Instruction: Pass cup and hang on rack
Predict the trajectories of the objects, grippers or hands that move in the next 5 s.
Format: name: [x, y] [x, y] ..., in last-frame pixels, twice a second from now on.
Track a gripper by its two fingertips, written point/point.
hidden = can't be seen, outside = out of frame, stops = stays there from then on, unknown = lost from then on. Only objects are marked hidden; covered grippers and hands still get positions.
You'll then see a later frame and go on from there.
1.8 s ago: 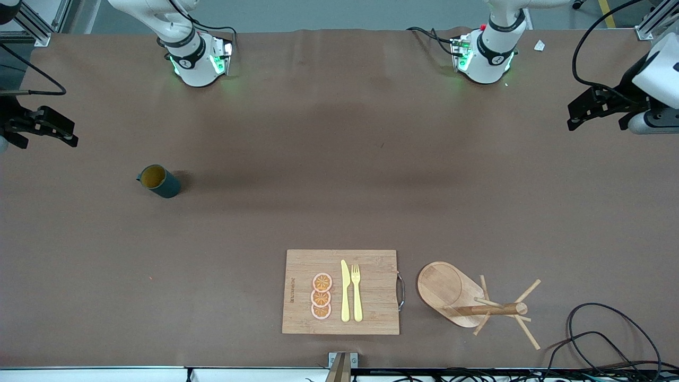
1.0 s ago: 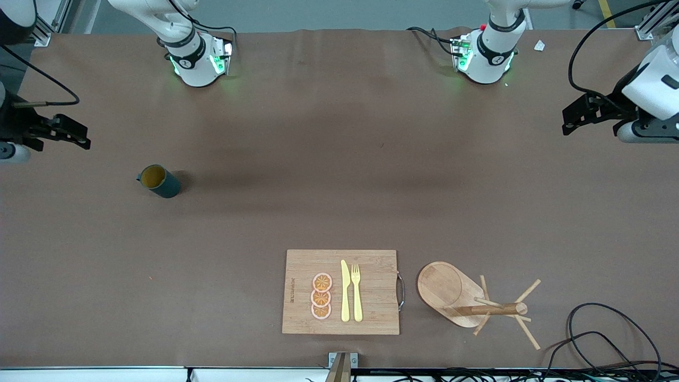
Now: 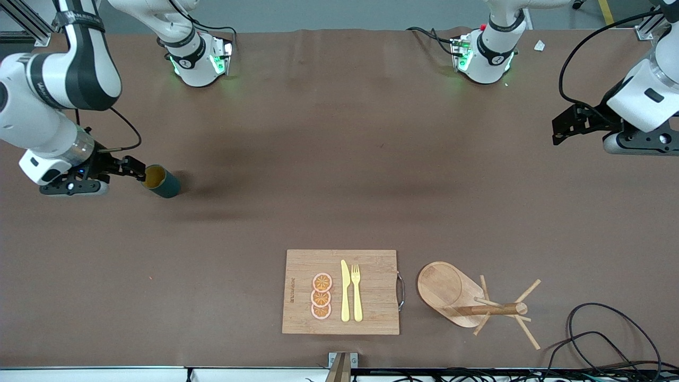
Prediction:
dark teal mug: [160, 181] [160, 181] [160, 181] [160, 181] [160, 181] [160, 181] [160, 181] [159, 181] [176, 177] [224, 159] [279, 145]
robot's right gripper: [109, 180]/[143, 178] [129, 183]/[160, 181] [136, 183]/[166, 181] [143, 179]/[171, 178] [150, 177]/[178, 175] [153, 181]/[180, 179] [157, 182]/[178, 181] [158, 183]/[168, 183] [169, 180]/[171, 180] [231, 159]/[233, 160] [288, 145]/[289, 146]

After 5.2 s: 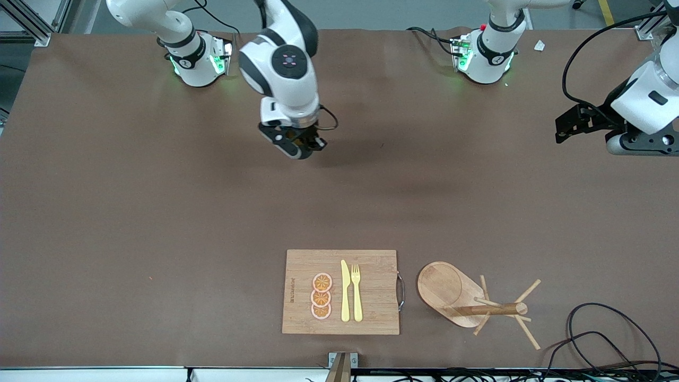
dark teal mug: [300, 144] [326, 149] [352, 154] [371, 159] stops
robot's left gripper: [558, 140]/[604, 142] [564, 142]/[610, 142] [560, 142]/[605, 143] [558, 145]/[602, 146] [519, 154]/[562, 155] [473, 167]/[512, 160] [430, 175]/[466, 161] [384, 176]/[415, 158] [373, 168]/[402, 149] [355, 147]/[378, 126] [342, 146]/[361, 126]
robot's right gripper: [309, 147]/[310, 148] [358, 152]/[359, 153] [375, 154]/[376, 155] [380, 166]/[381, 167] [379, 167]/[380, 168] [375, 161]/[388, 175] [340, 155]/[364, 175] [279, 157]/[313, 169] [195, 172]/[234, 177] [107, 164]/[145, 164] [71, 146]/[111, 146]

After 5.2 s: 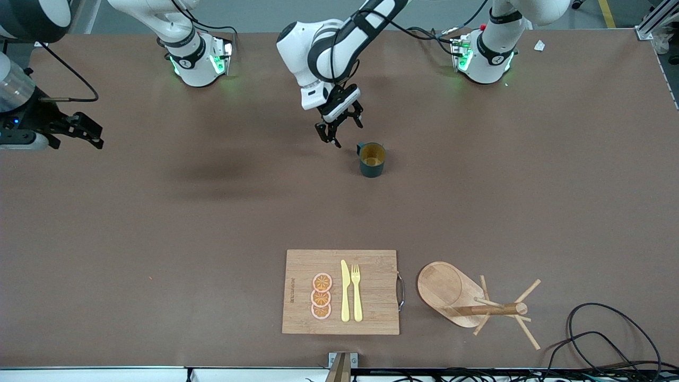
dark teal mug: [371, 160] [371, 160] [371, 160] [372, 162] [367, 171] [372, 183] [385, 194] [411, 212] [439, 234] [453, 252] [446, 268]
robot's left gripper: [340, 145]/[360, 127] [347, 152]/[366, 136] [352, 153]/[366, 141] [358, 153]/[362, 149] [355, 160]/[360, 156] [351, 177]/[356, 172] [371, 184]/[376, 178] [408, 206]/[411, 198] [450, 227]/[450, 219] [463, 248]/[463, 240] [460, 263]/[460, 256]
robot's right gripper: [60, 146]/[100, 146] [49, 147]/[90, 146] [38, 148]/[81, 148] [33, 151]/[76, 154] [20, 157]/[62, 163] [19, 158]/[62, 163] [20, 159]/[63, 163] [19, 160]/[62, 164] [28, 160]/[70, 164] [25, 160]/[68, 164] [42, 161]/[82, 163]

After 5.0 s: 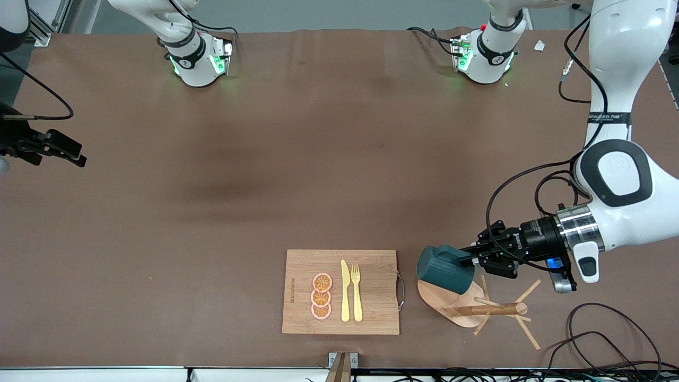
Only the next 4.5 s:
dark teal mug: [446, 268] [450, 278] [458, 285] [472, 292] [481, 296] [481, 299] [476, 303] stops
robot's left gripper: [460, 263]/[460, 256] [466, 272]/[465, 265] [474, 281]/[472, 273] [490, 288]/[487, 280] [499, 292]/[496, 284] [499, 294]/[495, 285] [519, 302]/[504, 273] [505, 244]/[516, 220] [513, 198]/[551, 185] [566, 147]/[613, 142]

